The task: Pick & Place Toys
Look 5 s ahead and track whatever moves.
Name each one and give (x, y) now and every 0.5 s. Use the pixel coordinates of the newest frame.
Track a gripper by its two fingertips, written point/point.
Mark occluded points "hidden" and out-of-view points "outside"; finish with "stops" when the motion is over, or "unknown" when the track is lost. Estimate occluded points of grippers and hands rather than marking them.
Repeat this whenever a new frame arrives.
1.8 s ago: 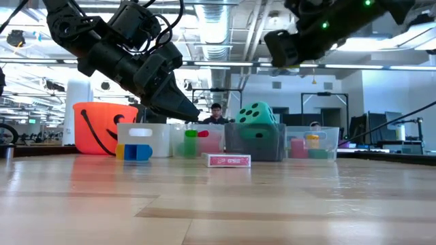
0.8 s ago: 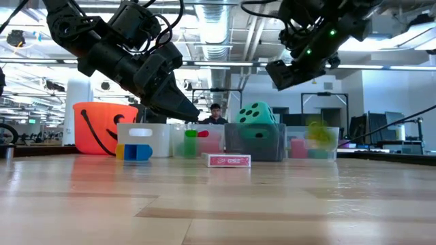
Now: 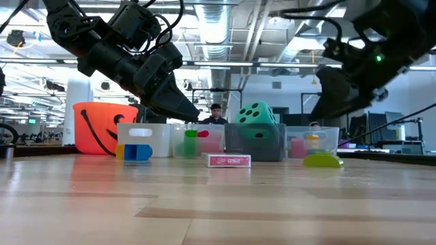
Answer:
yellow-green half-round toy: (323, 161) (323, 161) (323, 161) (319, 149) (314, 134) (309, 119) (305, 105) hidden hidden hidden hidden
robot's left gripper: (197, 119)/(198, 114) (197, 119)/(198, 114) (197, 119)/(198, 114) (197, 119)/(198, 114) (197, 119)/(198, 114) (197, 119)/(199, 114) (197, 119)/(199, 114) (198, 119)/(199, 114) (197, 119)/(198, 114) (198, 117)/(195, 116) (197, 124)/(197, 124)
robot's right gripper: (309, 118)/(323, 117) (315, 142)/(327, 141) (320, 154)/(331, 155) (315, 172)/(325, 170) (307, 146)/(314, 146) (304, 100)/(313, 99) (295, 106)/(311, 106) (287, 107)/(308, 107) (279, 97)/(298, 105) (252, 129)/(274, 138) (220, 118)/(246, 126)

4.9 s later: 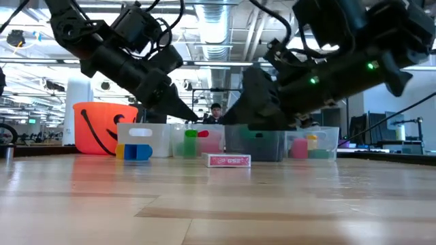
pink playing card box: (227, 160) (227, 160) (227, 160) (227, 160) (226, 161) (225, 162) (224, 162) (223, 162) (221, 154) (220, 130) (220, 99)
robot's left gripper: (197, 119)/(197, 119) (205, 146)/(205, 146) (207, 161)/(207, 161) (201, 161)/(201, 161) (196, 138)/(196, 138) (202, 112)/(201, 111) (198, 119)/(197, 117) (198, 119)/(197, 117) (198, 119)/(197, 117) (197, 105)/(197, 101) (191, 71)/(181, 57)
robot's right gripper: (224, 123)/(250, 130) (221, 122)/(247, 128) (225, 138)/(251, 143) (238, 155)/(263, 155) (235, 151)/(259, 149) (230, 148)/(250, 144) (232, 158)/(251, 158) (237, 169)/(253, 167) (236, 166)/(250, 165) (231, 127)/(246, 128) (232, 105)/(248, 109)

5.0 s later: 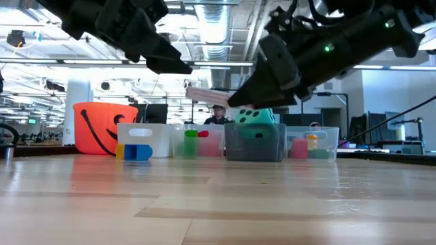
pink playing card box: (220, 99) (208, 79) (205, 73) (203, 71) (202, 69) (192, 77) (180, 88) (168, 98) hidden hidden hidden
blue toy block: (138, 152) (138, 152) (138, 152) (138, 152) (138, 152) (138, 152) (138, 152) (138, 152) (138, 152) (138, 152) (127, 153)
yellow toy block: (125, 152) (125, 152) (125, 152) (125, 152) (125, 152) (125, 152) (125, 152) (125, 152) (125, 152) (125, 152) (105, 152)
robot's left gripper: (191, 71)/(181, 57) (192, 82)/(183, 69) (195, 75)/(181, 66) (195, 74)/(180, 65) (193, 72)/(180, 63) (188, 74)/(174, 63) (172, 99)/(171, 103) (150, 86)/(163, 95) (140, 107)/(158, 113) (161, 122)/(174, 115) (153, 130)/(149, 124)
robot's right gripper: (232, 105)/(248, 109) (218, 80)/(234, 87) (215, 77)/(230, 85) (214, 74)/(228, 83) (213, 73)/(228, 83) (209, 67)/(228, 82) (214, 44)/(235, 55) (215, 49)/(237, 62) (216, 55)/(239, 68) (218, 61)/(240, 72) (217, 66)/(239, 75)

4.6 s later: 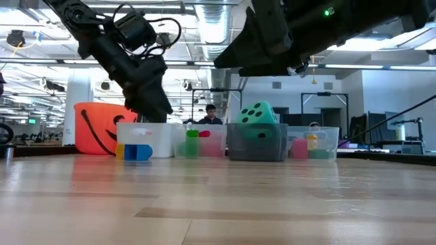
blue toy block: (138, 152) (125, 153) stops
yellow toy block: (125, 152) (100, 152) stops
white plastic bin: (145, 140) (136, 140) (136, 140) (139, 140) (145, 135) (148, 134) (148, 134) (147, 135) (148, 139) stops
robot's left gripper: (163, 124)/(172, 114) (153, 129)/(150, 125) (144, 128)/(140, 136) (141, 131)/(141, 132) (148, 128)/(148, 128) (156, 125)/(156, 125) (156, 126)/(156, 126) (153, 127)/(153, 128) (155, 125)/(154, 128) (161, 101)/(159, 105) (141, 100)/(127, 103)

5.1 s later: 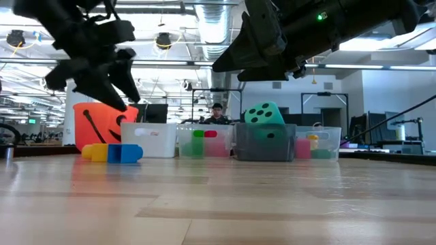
blue toy block: (125, 153) (125, 153) (125, 153) (125, 153) (126, 152) (137, 142) (160, 123) (186, 110) (205, 106) (211, 112) hidden
robot's left gripper: (139, 101)/(126, 109) (130, 111)/(120, 130) (127, 120)/(116, 139) (123, 132)/(113, 150) (129, 135)/(121, 152) (135, 141)/(134, 143) (167, 95)/(167, 95) (182, 91)/(183, 91) (202, 101)/(205, 104) (194, 92)/(200, 97) (163, 95)/(159, 89)

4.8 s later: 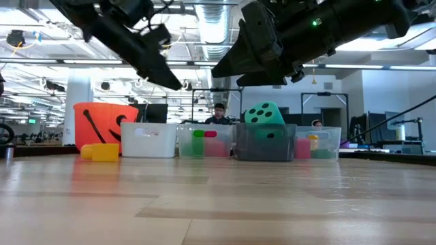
yellow toy block: (100, 152) (100, 152) (100, 152) (100, 152) (110, 148) (154, 104) hidden hidden hidden hidden hidden
robot's left gripper: (180, 89)/(183, 89) (132, 108)/(122, 102) (104, 138)/(96, 136) (102, 151)/(95, 152) (101, 158)/(98, 160) (165, 100)/(167, 98) (196, 105)/(201, 103) (197, 107)/(206, 102) (162, 32)/(156, 5) (105, 31)/outside (102, 41)/(73, 6)
robot's right gripper: (215, 75)/(238, 84) (215, 75)/(238, 85) (215, 75)/(238, 85) (215, 75)/(238, 85) (215, 75)/(238, 85) (215, 75)/(238, 85) (211, 77)/(234, 87) (212, 73)/(234, 86) outside/(279, 17) (384, 3)/(363, 32) (341, 60)/(322, 89)

